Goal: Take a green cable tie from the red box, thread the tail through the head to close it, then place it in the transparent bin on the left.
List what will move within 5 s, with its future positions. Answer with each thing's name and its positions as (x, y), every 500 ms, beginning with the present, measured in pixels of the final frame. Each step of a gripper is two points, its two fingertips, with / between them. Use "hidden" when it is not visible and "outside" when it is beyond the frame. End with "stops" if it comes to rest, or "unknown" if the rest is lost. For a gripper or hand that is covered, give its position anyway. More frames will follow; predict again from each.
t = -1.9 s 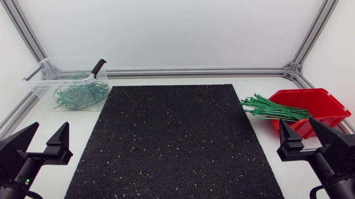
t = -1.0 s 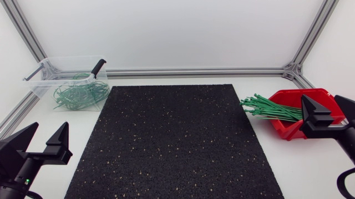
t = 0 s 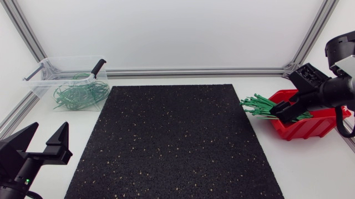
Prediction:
green cable tie: (281, 118) (281, 118) (281, 118) (281, 118) (281, 118) (281, 118) (281, 118) (281, 118) (283, 115) (280, 99) (235, 103)
robot's right gripper: (268, 114)/(288, 101) (268, 133)/(274, 112) (271, 132)/(267, 110) (265, 132)/(260, 120) (261, 126)/(258, 116) (260, 125)/(257, 118) (261, 123)/(259, 119) (261, 122)/(260, 120) (264, 120)/(264, 120) (273, 78)/(273, 78) (256, 40)/(256, 39)

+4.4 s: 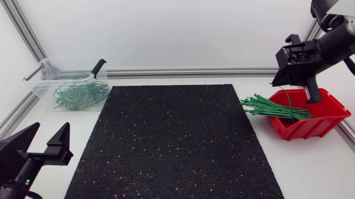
green cable tie: (288, 98) (244, 102) (200, 106) (165, 111) (167, 120) (169, 129) (171, 138) (173, 146) stops
robot's right gripper: (272, 86)/(271, 85) (265, 43)/(265, 42) (190, 47)/(190, 47) (149, 82)/(149, 82) (154, 85)/(154, 85) (160, 86)/(160, 86) (172, 96)/(183, 89) (183, 98)/(195, 79) (187, 141)/(182, 111) (189, 168)/(171, 142) (190, 171)/(164, 151)

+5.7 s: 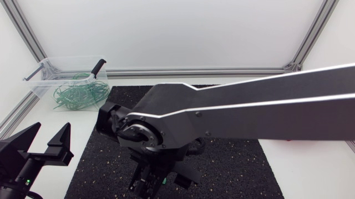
green cable tie: (173, 147) (173, 147) hidden hidden hidden (186, 135) (187, 129) (192, 124) (191, 118) (180, 94) (170, 99)
robot's left gripper: (42, 123)/(73, 124) (42, 124)/(73, 124) (42, 124)/(73, 124) (42, 124)/(73, 124) (42, 124)/(73, 124) (42, 123)/(74, 124) (43, 123)/(74, 124) (48, 121)/(76, 122) (68, 111)/(88, 115) (93, 97)/(110, 112) (113, 89)/(127, 109)
robot's right gripper: (177, 180)/(151, 165) (173, 186)/(153, 175) (167, 187)/(153, 180) (167, 185)/(157, 179) (167, 186)/(161, 183) (165, 173)/(163, 171) (159, 146)/(158, 144) (164, 126)/(163, 125) (164, 119)/(163, 117) (146, 79)/(146, 77) (140, 86)/(140, 85)

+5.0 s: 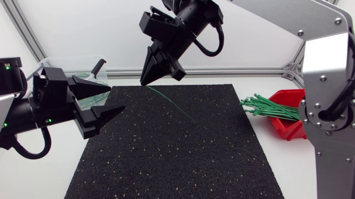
green cable tie: (170, 99) (183, 133) (172, 163) (160, 163) (162, 176) (158, 177) (158, 181) (156, 181) (148, 174) (140, 166) (150, 151)
robot's left gripper: (113, 89)/(127, 109) (132, 105)/(141, 131) (139, 131)/(138, 172) (147, 135)/(141, 180) (148, 144)/(138, 188) (146, 157)/(138, 182) (145, 163)/(141, 176) (144, 167)/(143, 171) (140, 146)/(140, 146) (143, 133)/(143, 133) (151, 110)/(151, 110)
robot's right gripper: (140, 86)/(140, 85) (147, 115)/(146, 113) (140, 141)/(138, 139) (132, 147)/(130, 144) (132, 161)/(130, 159) (130, 162)/(128, 159) (129, 162)/(127, 160) (130, 161)/(128, 159) (145, 132)/(138, 123) (162, 108)/(157, 99) (176, 115)/(177, 102)

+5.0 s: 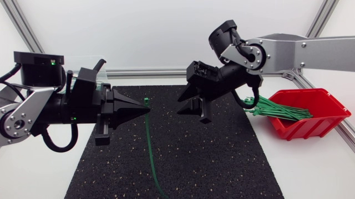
green cable tie: (150, 151) (159, 134) (159, 132) (161, 131) (163, 129) (166, 119) (166, 133) (159, 111) (159, 115) (161, 114) (160, 110)
robot's left gripper: (151, 110)/(151, 110) (157, 96)/(157, 96) (156, 95)/(156, 95) (156, 92)/(156, 92) (159, 88)/(159, 89) (158, 76)/(158, 76) (159, 74)/(159, 74) (159, 76)/(159, 77) (156, 73)/(156, 74) stops
robot's right gripper: (176, 115)/(177, 102) (167, 125)/(168, 112) (160, 103)/(161, 96) (154, 103)/(154, 98) (152, 99)/(153, 94) (153, 89)/(154, 86) (151, 87)/(152, 86) (150, 88)/(150, 88) (151, 87)/(151, 87) (152, 87)/(152, 87) (154, 78)/(154, 78)

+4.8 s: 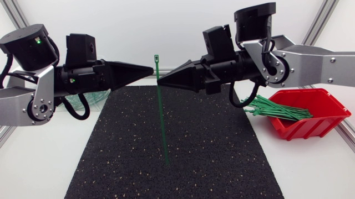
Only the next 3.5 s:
green cable tie: (161, 111) (159, 108) (156, 116) (157, 117) (158, 117) (157, 117) (153, 119) (150, 120)
robot's left gripper: (154, 71)/(154, 72) (155, 72)/(155, 73) (156, 74)/(156, 75) (155, 71)/(155, 72) (157, 74)/(156, 74) (156, 74)/(156, 74) (145, 66)/(145, 66) (148, 70)/(148, 70)
robot's right gripper: (155, 82)/(155, 82) (154, 79)/(154, 79) (150, 86)/(150, 86) (151, 87)/(151, 87) (151, 87)/(151, 87) (151, 87)/(151, 87) (169, 86)/(171, 83) (183, 105)/(189, 92)

